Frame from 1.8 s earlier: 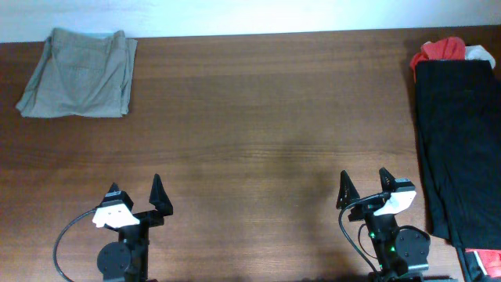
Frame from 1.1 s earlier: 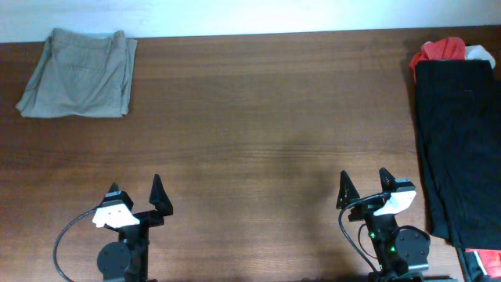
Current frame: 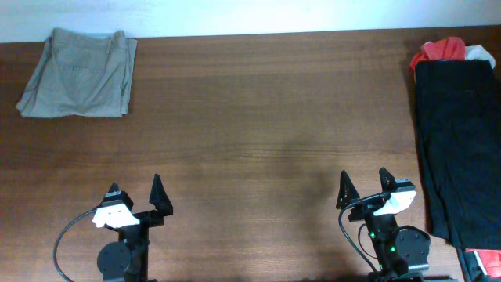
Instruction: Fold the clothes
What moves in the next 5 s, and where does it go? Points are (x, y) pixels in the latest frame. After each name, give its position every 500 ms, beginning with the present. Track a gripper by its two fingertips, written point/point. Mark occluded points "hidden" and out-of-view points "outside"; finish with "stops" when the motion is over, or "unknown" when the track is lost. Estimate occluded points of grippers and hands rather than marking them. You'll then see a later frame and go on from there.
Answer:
robot's right gripper: (344, 172)/(381, 169) (329, 180)/(354, 173) (333, 178)/(359, 165) (350, 109)/(392, 106) (399, 67)/(445, 69) (401, 72)/(438, 63) (416, 84)/(449, 79) (419, 81)/(435, 79) (429, 80)/(429, 80) (431, 77)/(432, 77) (413, 82)/(435, 82)

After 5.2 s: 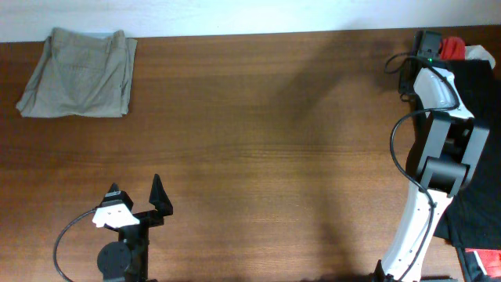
black shorts: (463, 152) (463, 152) (463, 152) (463, 152) (466, 144) (422, 125) (305, 121) (256, 138) (247, 142) stops
robot's left gripper: (116, 185)/(156, 176) (116, 185)/(156, 176) (116, 185)/(156, 176) (116, 185)/(156, 176) (116, 185)/(156, 176) (116, 185)/(156, 176) (116, 185)/(156, 176) (116, 185)/(156, 176) (116, 185)/(156, 176) (116, 185)/(156, 176) (120, 155)/(165, 158)
robot's right gripper: (422, 84)/(426, 84) (411, 81)/(439, 82) (411, 80)/(433, 81) (426, 83)/(426, 83) (462, 52)/(462, 52) (357, 23)/(357, 23) (199, 95)/(200, 95) (175, 115)/(203, 104) (314, 102)/(351, 110) (325, 106)/(360, 117) (325, 106)/(360, 117)

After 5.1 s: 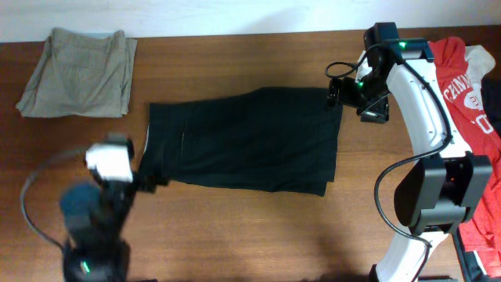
black shorts: (247, 142) (247, 142) (247, 142) (247, 142) (232, 143) (187, 136) (181, 130) (198, 130) (215, 132) (224, 132) (229, 134)
robot's left gripper: (118, 140)/(163, 145) (123, 98)/(158, 101) (131, 147)/(155, 143) (155, 148)/(173, 141) (155, 151)/(156, 151) (99, 117)/(100, 117) (121, 100)/(122, 100) (186, 110)/(187, 110) (209, 123)/(210, 123) (231, 121)/(232, 122) (234, 129)/(266, 136)

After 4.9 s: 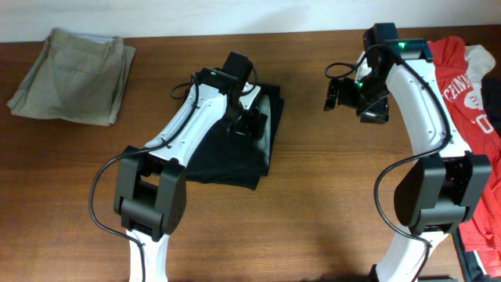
black shorts: (229, 134) (229, 134) (229, 134) (229, 134) (229, 134) (229, 134) (229, 134) (229, 134) (229, 134) (216, 122) (165, 84)
robot's left gripper: (233, 128)/(263, 135) (240, 121)/(241, 122) (259, 154)/(259, 154) (274, 163)/(274, 163) (265, 134)/(265, 134) (272, 100)/(272, 100) (276, 91)/(283, 92) (152, 102)/(180, 91) (187, 127)/(210, 118) (194, 125)/(194, 125) (137, 96)/(137, 96)

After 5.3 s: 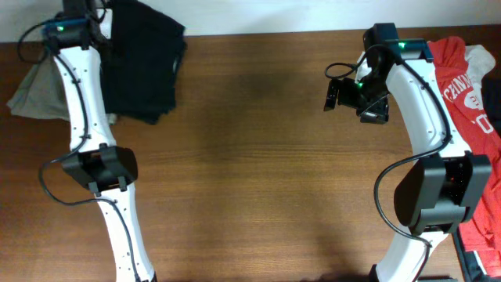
black shorts: (135, 61) (120, 57) (105, 53) (94, 54) (84, 57) (83, 60) (82, 62) stops
robot's left gripper: (114, 59)/(114, 59) (95, 49)/(95, 49) (85, 44)/(85, 44) (64, 40)/(64, 40) (46, 52)/(81, 47) (34, 33)/(70, 27) (96, 94)/(96, 94) (59, 44)/(59, 44) (36, 93)/(36, 93) (45, 77)/(45, 77) (43, 98)/(44, 98)

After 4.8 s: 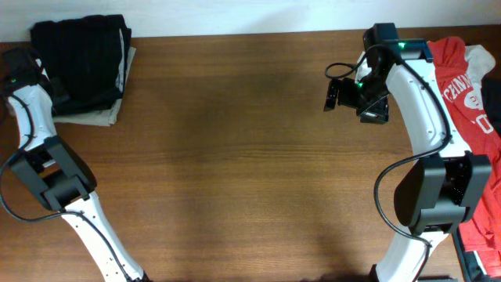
robot's left gripper: (53, 100)/(53, 100) outside/(19, 51) (104, 27)/(104, 27) (113, 45)/(122, 43) (69, 46)/(110, 31) (76, 64)/(116, 48) stops
robot's right gripper: (325, 107)/(360, 118) (325, 105)/(359, 116) (323, 105)/(358, 116) (323, 106)/(357, 118) (356, 134)/(401, 146) (386, 189)/(438, 203) (419, 217)/(470, 239) (387, 179)/(432, 186) (347, 171)/(386, 165) stops

